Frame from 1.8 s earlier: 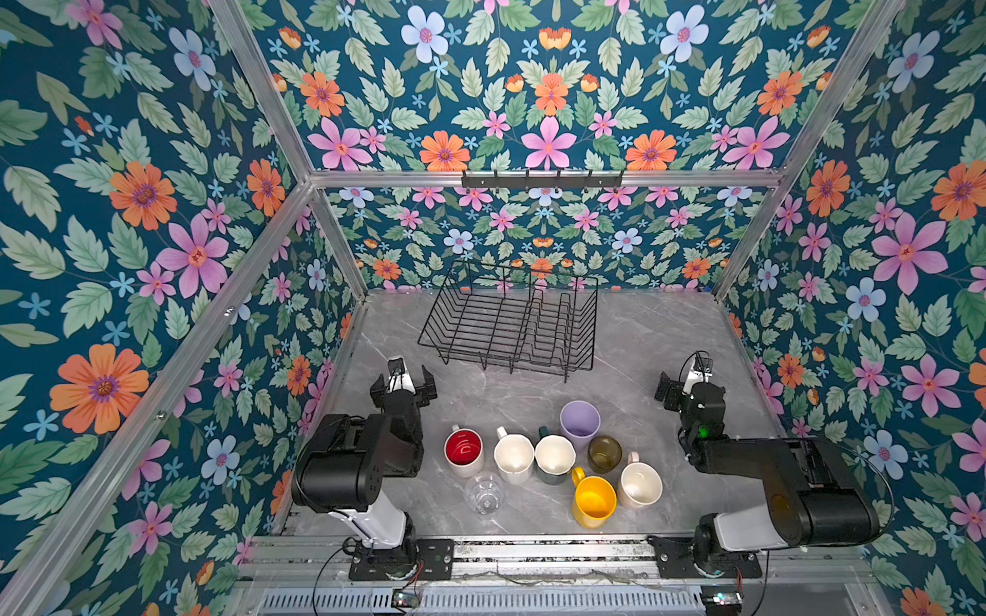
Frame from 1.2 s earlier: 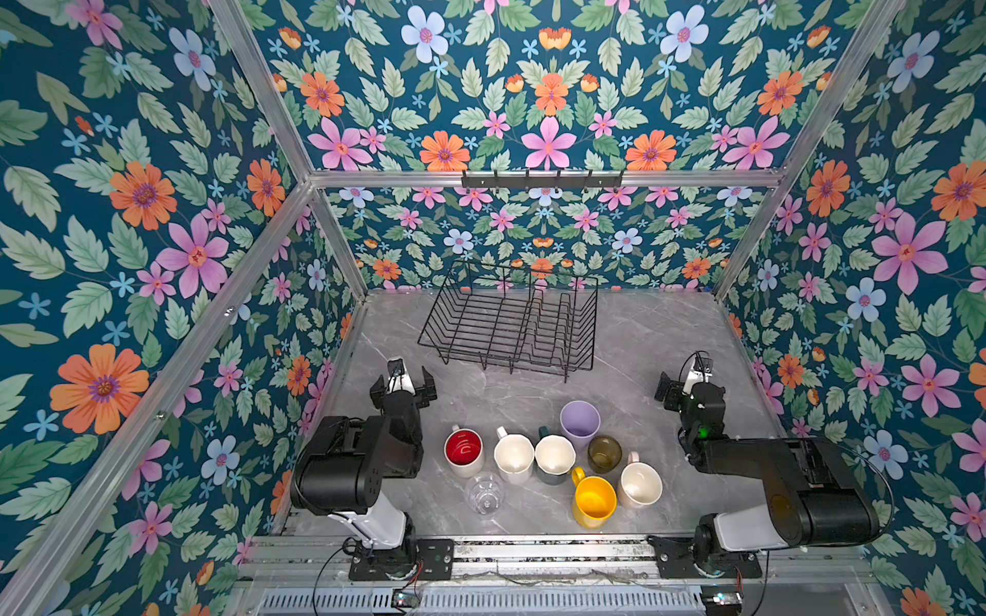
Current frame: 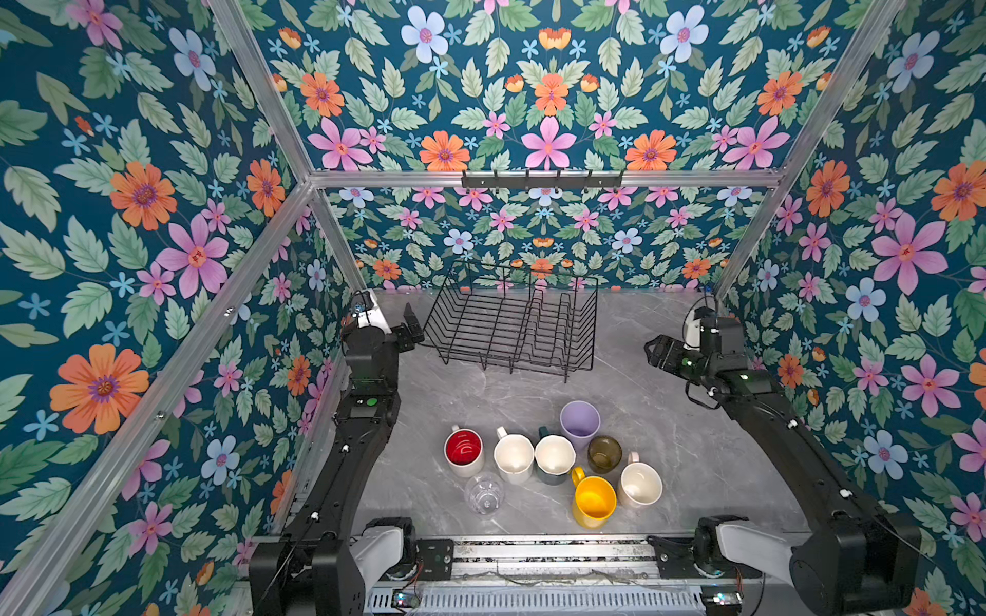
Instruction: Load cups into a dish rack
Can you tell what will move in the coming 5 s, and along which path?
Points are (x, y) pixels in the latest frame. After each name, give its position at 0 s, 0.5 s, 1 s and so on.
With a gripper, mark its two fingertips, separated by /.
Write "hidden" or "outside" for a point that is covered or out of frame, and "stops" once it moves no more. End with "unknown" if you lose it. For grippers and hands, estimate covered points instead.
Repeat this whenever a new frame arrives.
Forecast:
black wire dish rack: (513, 322) (513, 322) (513, 322) (513, 324) (517, 332) (537, 338) (539, 341) (536, 344) (540, 344) stops
robot's right gripper: (647, 345)/(676, 358) (603, 336)/(624, 343) (591, 341)/(608, 345) (590, 345)/(596, 346) (599, 347)/(602, 347) (619, 356)/(621, 357) (623, 358)/(625, 358) (619, 359)/(621, 359) (626, 363)/(628, 363) (629, 361)/(632, 362) (627, 348)/(654, 354)

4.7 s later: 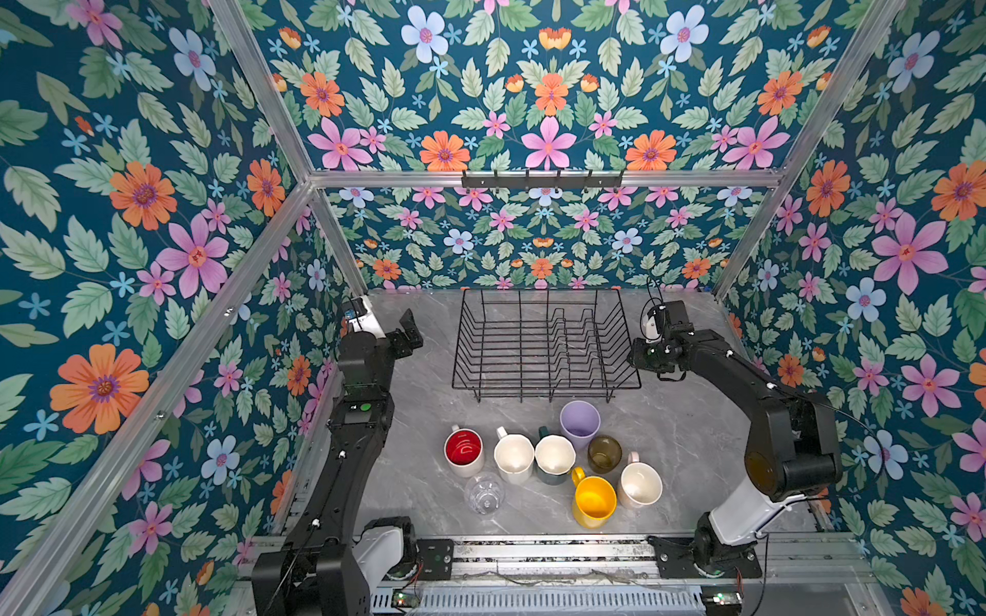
white mug with red interior: (464, 451) (464, 451) (464, 451) (464, 451) (464, 451) (465, 450) (470, 443) (466, 427) (457, 402) (486, 372) (504, 344)
robot's left gripper: (368, 323)/(408, 312) (363, 333)/(401, 318) (397, 402)/(426, 390) (434, 445)/(456, 438) (442, 447)/(459, 442) (449, 449)/(461, 446) (456, 451)/(458, 451) (451, 430)/(453, 430) (433, 401)/(436, 401) (466, 365)/(469, 367) (500, 321)/(501, 323)
robot's right gripper: (628, 359)/(642, 362) (629, 345)/(662, 352) (633, 337)/(668, 346) (629, 338)/(663, 347) (630, 338)/(663, 347) (631, 339)/(664, 349) (631, 339)/(665, 349) (631, 339)/(664, 349) (630, 336)/(663, 345) (613, 336)/(634, 338) (596, 348)/(601, 341)

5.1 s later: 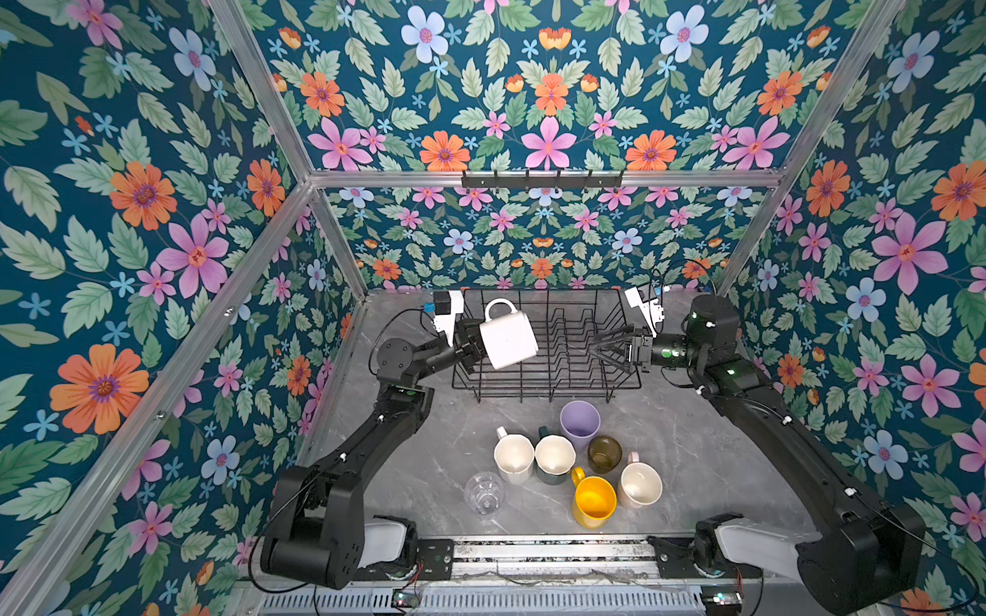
robot's right gripper: (591, 347)/(595, 338) (571, 332)/(576, 322) (548, 343)/(553, 325) (527, 346)/(534, 326) (512, 354)/(520, 332) (504, 354)/(514, 334) stops

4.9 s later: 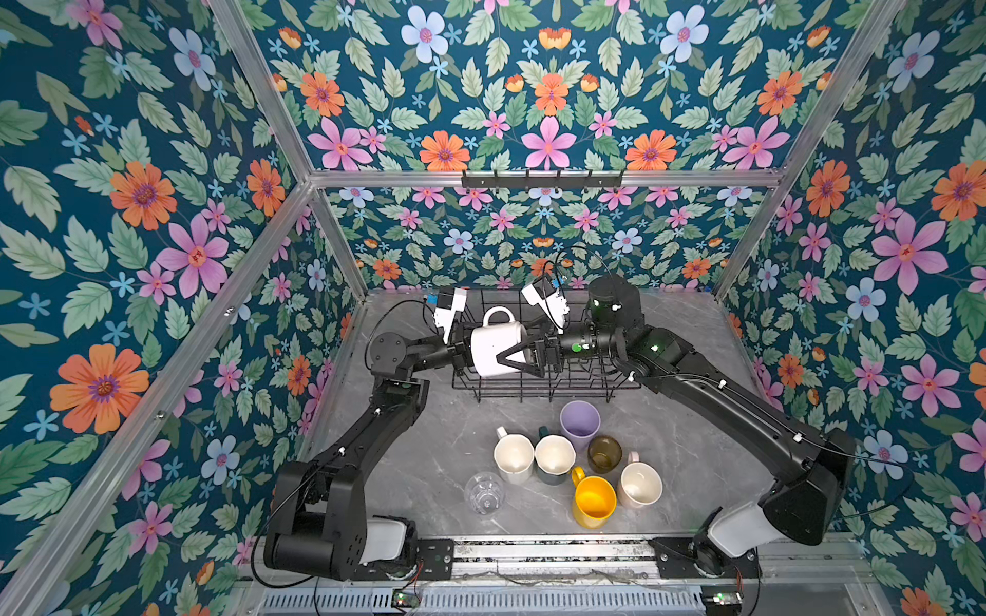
white mug with red interior: (499, 348) (499, 348) (502, 344) (508, 342) (537, 336) (564, 326) (588, 315) (595, 309) (598, 305) (593, 311) (593, 313)
robot's left gripper: (509, 333)/(509, 335) (509, 333)/(509, 335) (506, 323)/(509, 334) (503, 317)/(511, 341) (496, 314)/(511, 339) (448, 296)/(483, 306) (395, 307)/(440, 307) (380, 314)/(427, 311) stops
robot's right gripper: (498, 356)/(509, 338) (499, 356)/(510, 337) (500, 351)/(513, 334) (505, 349)/(518, 332) (531, 343)/(549, 329) (573, 322)/(600, 318) (583, 309)/(616, 309) (583, 300)/(615, 302) (585, 300)/(617, 301) (582, 305)/(612, 307) (584, 307)/(613, 309)

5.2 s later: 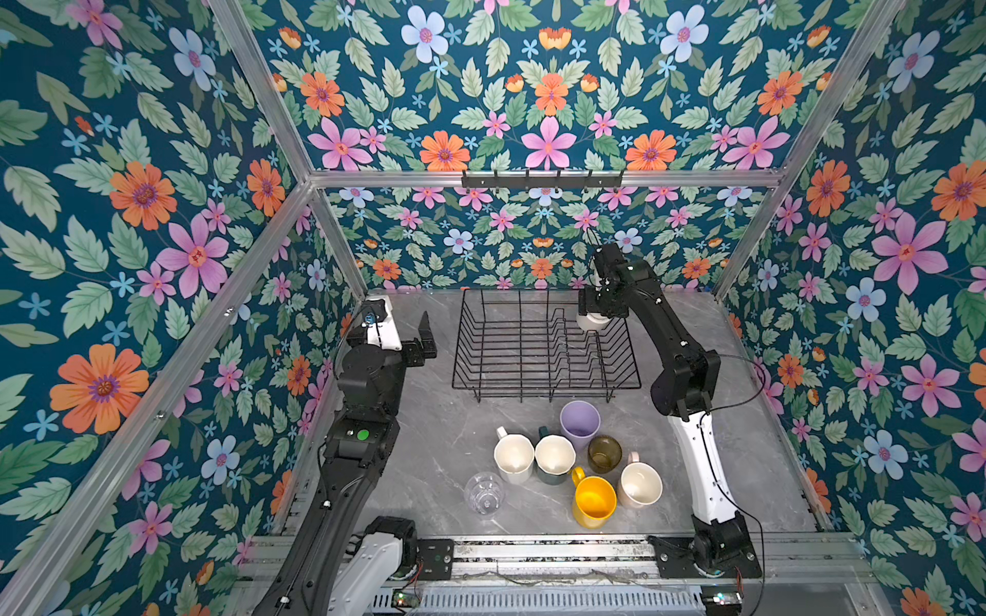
robot's right gripper: (583, 310)/(611, 312) (580, 317)/(608, 318) (578, 318)/(606, 319) (577, 318)/(605, 319) (576, 318)/(606, 319) (580, 307)/(611, 308) (588, 322)/(622, 322) (558, 369)/(590, 359) (520, 421)/(540, 407) (517, 441)/(534, 429) (517, 443)/(528, 435)

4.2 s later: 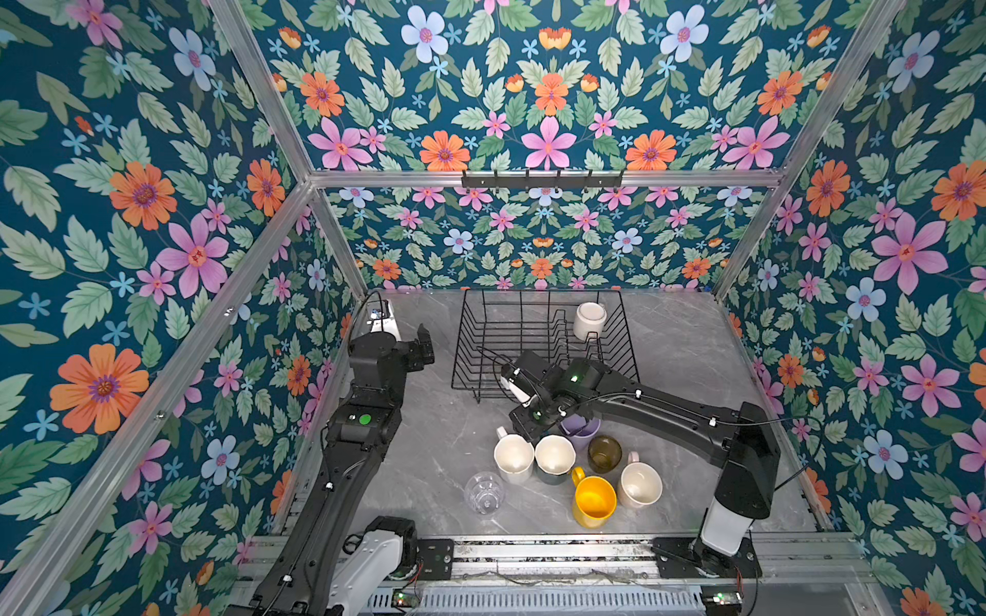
tall white faceted mug: (515, 456) (513, 454) (510, 453) (508, 451) (509, 439) (528, 412) (566, 364) (561, 350) (553, 339) (538, 336) (522, 334)
robot's left gripper: (377, 333)/(422, 327) (375, 334)/(421, 328) (374, 335)/(420, 328) (374, 336)/(420, 330) (373, 335)/(419, 328) (366, 333)/(412, 322) (414, 312)/(454, 314) (473, 314)/(494, 333) (491, 316)/(495, 344) (495, 322)/(494, 353) (496, 325)/(494, 356)
robot's right gripper: (517, 429)/(536, 417) (515, 443)/(530, 432) (517, 442)/(527, 434) (520, 436)/(524, 434) (522, 430)/(524, 428) (536, 405)/(539, 404) (585, 361)/(588, 361) (587, 337)/(588, 337) (576, 332)/(576, 331) (560, 325)/(560, 324) (545, 323)/(545, 321)

